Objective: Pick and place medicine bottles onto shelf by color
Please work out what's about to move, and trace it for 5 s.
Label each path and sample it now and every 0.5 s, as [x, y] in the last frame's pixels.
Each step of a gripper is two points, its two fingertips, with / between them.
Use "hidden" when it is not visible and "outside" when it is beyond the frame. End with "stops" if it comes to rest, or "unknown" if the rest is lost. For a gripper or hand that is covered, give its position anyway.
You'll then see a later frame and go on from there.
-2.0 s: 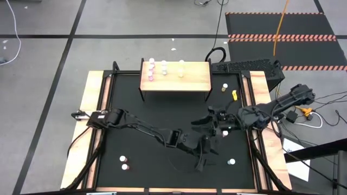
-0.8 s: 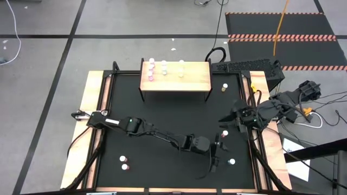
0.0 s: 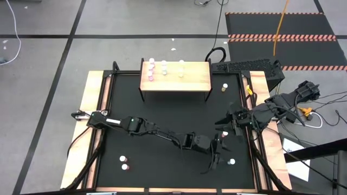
blue bottle with white cap: [231, 162] [231, 162] [231, 162] [231, 162] [231, 162] [231, 162] [231, 162] [231, 161] [228, 159] [224, 157] [211, 142]
left gripper: [232, 152]/[227, 162] [230, 154]/[225, 163] [221, 153]/[217, 161] [196, 146]/[193, 155] [182, 137]/[181, 147] [181, 137]/[181, 147] [183, 139]/[182, 149] [183, 139]/[182, 148] [178, 135]/[178, 144] [172, 131]/[173, 139] [163, 120]/[165, 127]
right gripper: [214, 123]/[215, 129] [218, 126]/[218, 132] [222, 127]/[222, 133] [218, 131]/[217, 136] [225, 145]/[224, 153] [230, 155]/[229, 164] [230, 158]/[230, 165] [231, 158]/[230, 164] [228, 156]/[227, 163] [224, 154]/[223, 161] [211, 139]/[211, 145]

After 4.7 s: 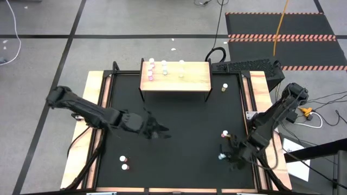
blue bottle with white cap: [222, 157] [204, 132] [186, 107] [169, 83] hidden [166, 76] hidden hidden hidden [166, 76] [166, 76]
left gripper: [169, 129]/[171, 136] [158, 114]/[161, 121] [148, 99]/[151, 105] [137, 84]/[141, 89] [142, 85]/[146, 91] [142, 84]/[146, 91] [138, 84]/[142, 90] [130, 81]/[134, 87] stops
right gripper: [222, 153]/[222, 160] [204, 129]/[204, 135] [186, 105]/[187, 111] [168, 81]/[169, 86] [164, 75]/[165, 81] [164, 74]/[166, 79] [163, 73]/[165, 78] [161, 71]/[164, 76] [163, 73]/[166, 78] [165, 74]/[168, 79] [165, 73]/[168, 80]

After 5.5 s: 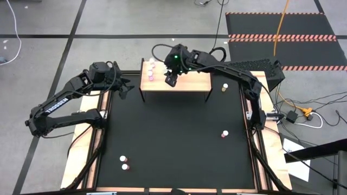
left gripper: [131, 81]/[135, 86] [134, 80]/[138, 86] [141, 80]/[145, 86] [145, 80]/[149, 86] [145, 80]/[149, 86] [145, 80]/[149, 86] [145, 80]/[149, 86] [143, 80]/[147, 86] [146, 67]/[149, 74] [148, 65]/[151, 70] [144, 73]/[146, 78]
right gripper: [165, 69]/[167, 78] [165, 81]/[165, 89] [171, 82]/[173, 88] [171, 81]/[172, 84] [170, 78]/[170, 80] [169, 77]/[170, 79] [168, 79]/[169, 80] [169, 77]/[170, 79] [172, 73]/[173, 75] [181, 72]/[182, 74] [192, 72]/[192, 73]

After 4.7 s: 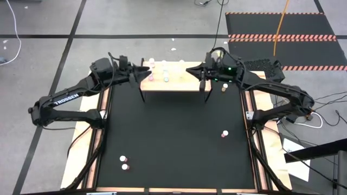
left gripper: [150, 68]/[152, 72] [141, 77]/[142, 82] [139, 100]/[137, 107] [137, 123]/[133, 131] [136, 141]/[131, 151] [140, 139]/[140, 148] [156, 141]/[155, 151] [163, 122]/[164, 132] [167, 112]/[168, 120] [169, 103]/[172, 110] [168, 102]/[171, 109]
right gripper: [186, 69]/[187, 71] [196, 73]/[196, 75] [186, 96]/[186, 98] [177, 118]/[176, 122] [170, 137]/[169, 142] [173, 143]/[172, 148] [194, 144]/[194, 150] [229, 109]/[228, 118] [223, 94]/[225, 102] [219, 83]/[222, 91] [220, 84]/[224, 91]

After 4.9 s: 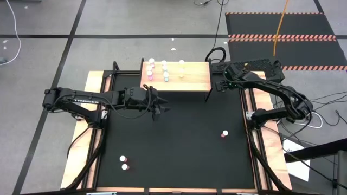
left gripper: [168, 101]/[171, 109] [167, 102]/[170, 109] [167, 103]/[170, 110] [165, 96]/[169, 103] [163, 89]/[165, 95] [160, 87]/[163, 94] [153, 86]/[156, 93] [151, 86]/[154, 93] stops
right gripper: [220, 83]/[224, 91] [221, 85]/[225, 90] [222, 85]/[225, 90] [221, 83]/[224, 88] [222, 73]/[224, 78] [203, 61]/[205, 66] [183, 73]/[186, 77] [178, 77]/[182, 81] [179, 76]/[183, 81] [179, 75]/[184, 81] [178, 72]/[184, 81]

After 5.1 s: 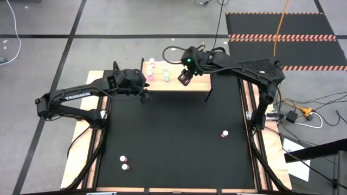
left gripper: [150, 84]/[152, 92] [132, 84]/[136, 90] [125, 120]/[122, 130] [126, 132]/[121, 141] [127, 143]/[121, 152] [128, 153]/[120, 160] [128, 155]/[120, 161] [128, 156]/[121, 161] [128, 157]/[122, 161] [128, 157]/[122, 161] [130, 155]/[125, 160]
right gripper: [179, 69]/[183, 79] [183, 67]/[182, 74] [163, 100]/[163, 108] [161, 115]/[160, 124] [159, 130]/[158, 140] [157, 141]/[156, 152] [155, 139]/[153, 149] stops

